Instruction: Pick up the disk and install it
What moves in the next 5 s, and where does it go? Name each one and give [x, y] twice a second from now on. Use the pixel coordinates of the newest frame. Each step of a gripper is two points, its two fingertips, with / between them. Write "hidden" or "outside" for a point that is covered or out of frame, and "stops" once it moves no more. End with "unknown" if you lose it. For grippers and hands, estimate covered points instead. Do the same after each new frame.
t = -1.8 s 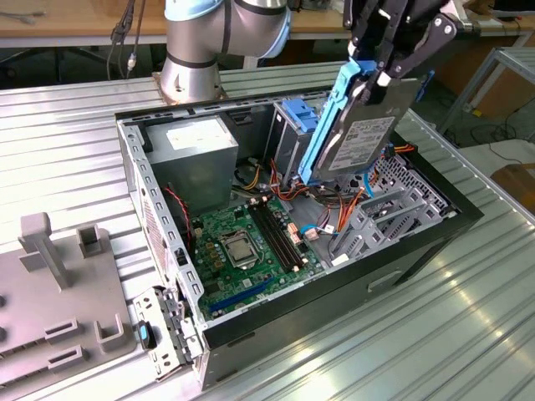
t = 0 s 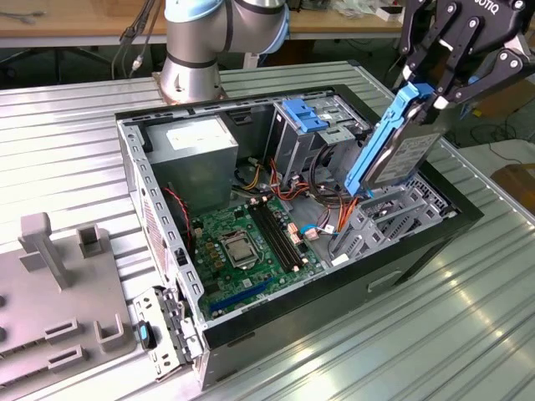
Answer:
hard disk in blue caddy: [410, 138] [414, 138] [417, 140] [419, 143] [422, 147] [424, 150] [425, 152] [426, 156] [427, 161] [426, 163] [425, 165]
gripper: [408, 103]/[425, 119] [411, 105]/[428, 121] [418, 106]/[434, 121] [418, 113]/[435, 128] [420, 117]/[436, 132] [422, 118]/[438, 134] [422, 120]/[439, 136] [425, 124]/[441, 139] [425, 130]/[441, 146] [423, 134]/[439, 149] [422, 135]/[438, 151]

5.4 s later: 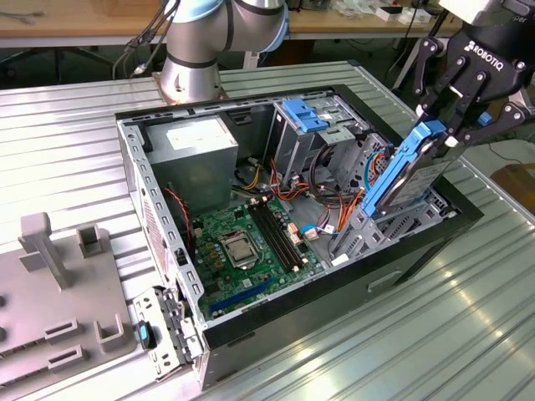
hard disk in blue caddy: [425, 166] [424, 168] [423, 169] [422, 170] [422, 170] [422, 171] [421, 172] [419, 174] [418, 177] [415, 179] [413, 182]
gripper: [421, 137]/[437, 152] [420, 138]/[435, 154] [418, 141]/[434, 156] [418, 142]/[433, 157] [419, 142]/[434, 157] [418, 142]/[434, 158] [417, 143]/[433, 158] [416, 145]/[431, 160] [414, 147]/[430, 162] [412, 150]/[427, 165] [410, 153]/[425, 168]

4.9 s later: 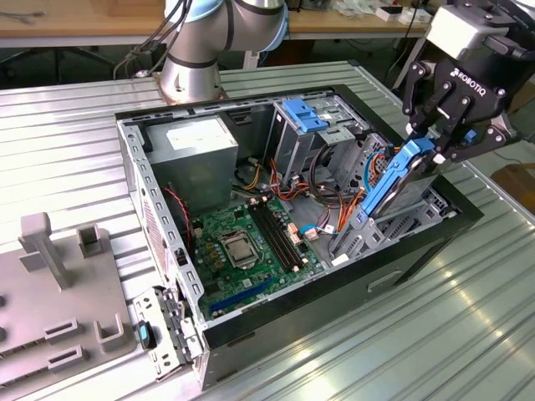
hard disk in blue caddy: [414, 181] [412, 184] [409, 188] [405, 192] [402, 196] [399, 199] [397, 202] [396, 203] [396, 203] stops
gripper: [411, 152]/[425, 167] [408, 156]/[423, 171] [405, 160]/[420, 175] [400, 167]/[414, 182] [397, 172]/[410, 187] [394, 176]/[407, 191] [392, 179]/[405, 193] [391, 180]/[404, 194] stops

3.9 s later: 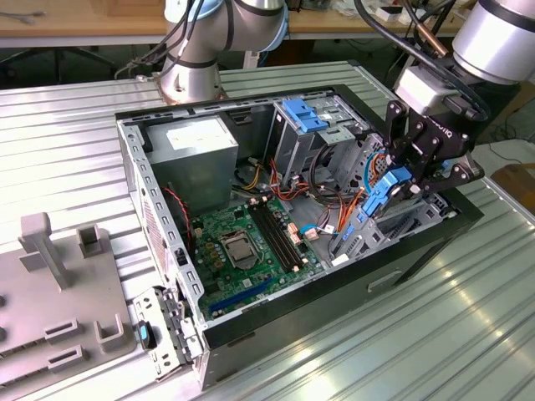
hard disk in blue caddy: [396, 203] [395, 205] [394, 206] [392, 208] [391, 209] [388, 213] [384, 217] [380, 222] stops
gripper: [391, 180]/[404, 194] [391, 180]/[404, 195] [390, 182]/[403, 197] [389, 184]/[401, 199] [387, 187]/[399, 201] [385, 189]/[398, 203] [385, 189]/[398, 203] [384, 187]/[400, 205] [383, 187]/[399, 206] [385, 190]/[397, 204] [390, 197]/[391, 198]

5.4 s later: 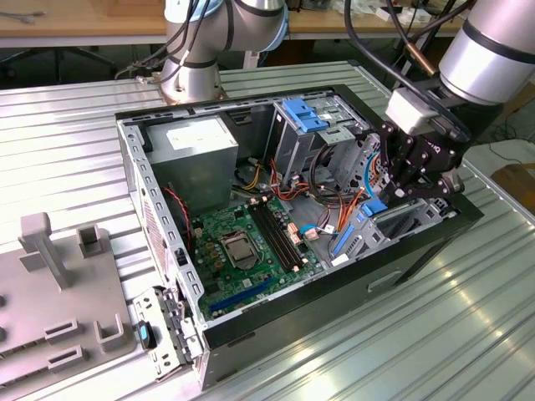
gripper: [390, 197]/[391, 197] [390, 197]/[390, 198] [390, 198]/[390, 198] [392, 197]/[393, 197] [399, 195]/[399, 195] [405, 193]/[405, 193] [407, 190]/[408, 190] [413, 187]/[413, 187] [415, 184]/[416, 184] [415, 181]/[416, 181] [417, 179]/[417, 180]

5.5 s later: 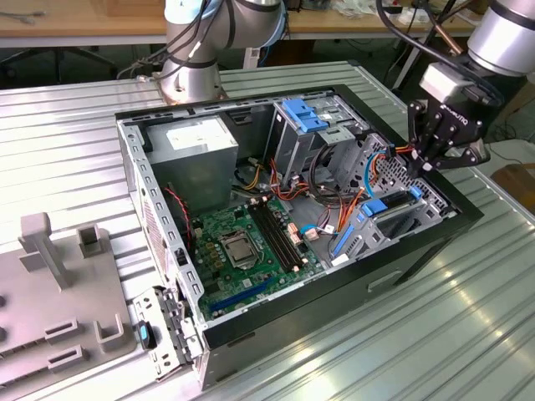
gripper: [417, 172]/[417, 172] [413, 167]/[414, 168] [411, 165]/[411, 165] [408, 162]/[409, 162] [408, 158]/[408, 158] [407, 154]/[407, 155] [405, 152]/[406, 153] [404, 150]/[405, 151] [405, 149]/[405, 149] stops

